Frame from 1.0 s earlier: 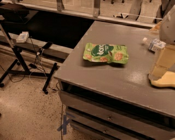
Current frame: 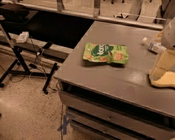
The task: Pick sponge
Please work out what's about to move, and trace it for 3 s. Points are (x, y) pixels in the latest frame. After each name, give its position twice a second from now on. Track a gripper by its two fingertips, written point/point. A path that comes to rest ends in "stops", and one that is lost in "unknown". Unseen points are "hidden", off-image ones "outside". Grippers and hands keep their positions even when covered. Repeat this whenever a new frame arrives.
yellow sponge: (165, 79) (165, 79) (165, 79) (165, 79) (165, 79) (159, 76) (148, 69)
robot gripper: (153, 78)/(152, 40) (158, 85)/(157, 47) (163, 91)/(161, 54) (162, 93)/(160, 61) (157, 87)/(156, 69) (150, 80)/(151, 67) (141, 71)/(141, 60)

